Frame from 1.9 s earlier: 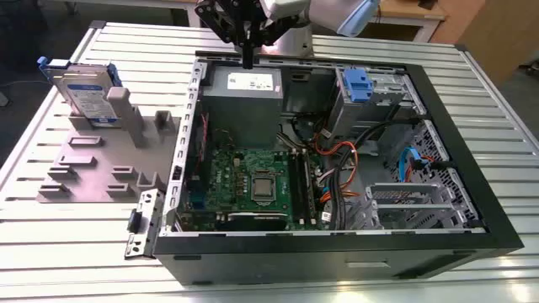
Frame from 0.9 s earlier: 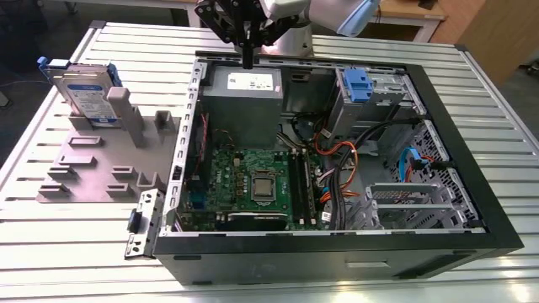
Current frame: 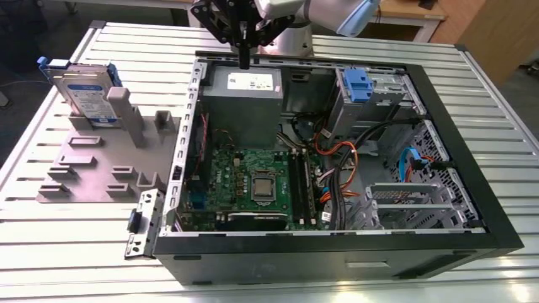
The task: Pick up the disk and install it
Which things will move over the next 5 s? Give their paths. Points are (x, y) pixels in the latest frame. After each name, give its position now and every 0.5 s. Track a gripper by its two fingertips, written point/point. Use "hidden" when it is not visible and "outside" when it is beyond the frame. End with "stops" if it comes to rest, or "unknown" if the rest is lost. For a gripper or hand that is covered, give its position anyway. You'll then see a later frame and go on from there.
gripper: (248, 66)/(248, 66) (247, 66)/(247, 66) (246, 66)/(246, 66) (238, 68)/(237, 68) (236, 68)/(236, 68) (234, 68)/(234, 68) stops

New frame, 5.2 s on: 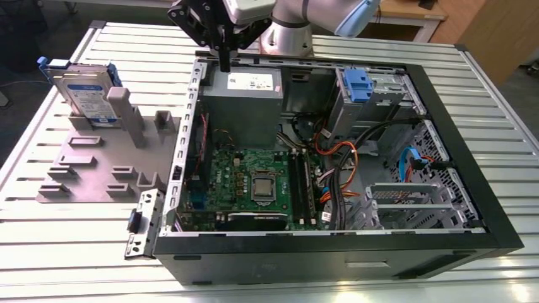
gripper: (230, 69)/(230, 69) (228, 69)/(227, 69) (227, 69)/(227, 69) (224, 70)/(223, 70) (221, 70)/(221, 70) (220, 71)/(220, 71) (220, 72)/(219, 72) (219, 72)/(219, 72) (216, 72)/(216, 72) (212, 72)/(211, 72) (209, 72)/(209, 72)

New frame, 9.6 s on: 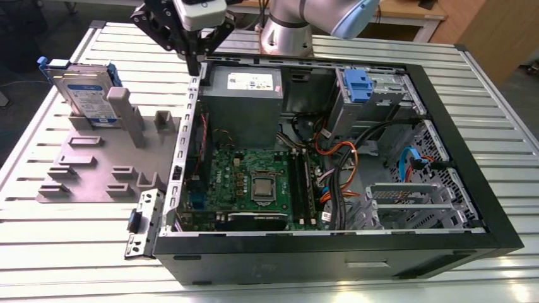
gripper: (200, 73)/(199, 73) (199, 73)/(199, 73) (198, 73)/(198, 73) (197, 73)/(197, 73) (197, 75)/(196, 75) (197, 76)/(196, 76) (197, 76)/(196, 76) (197, 76)/(196, 76) (197, 76)/(196, 76) (194, 76)/(193, 76) (189, 76)/(189, 76)

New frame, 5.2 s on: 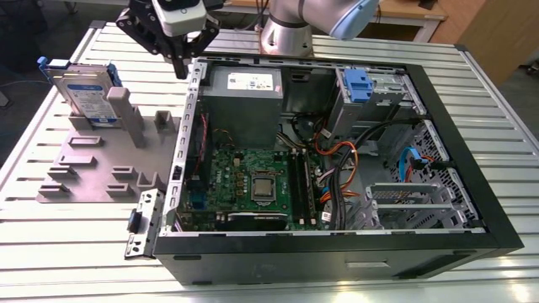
gripper: (187, 76)/(187, 76) (185, 76)/(185, 76) (182, 76)/(182, 76) (176, 76)/(176, 76) (172, 76)/(171, 75) (169, 75)/(168, 75) (165, 75)/(165, 75) (162, 75)/(162, 75) (159, 75)/(159, 75) (156, 75)/(156, 75) (154, 75)/(153, 75)

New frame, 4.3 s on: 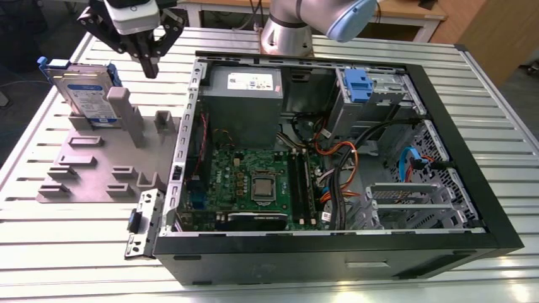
gripper: (157, 75)/(157, 75) (155, 75)/(154, 75) (152, 75)/(151, 75) (150, 75)/(150, 75) (149, 75)/(149, 75) (147, 75)/(147, 75) (145, 75)/(145, 75) (144, 75)/(144, 75) stops

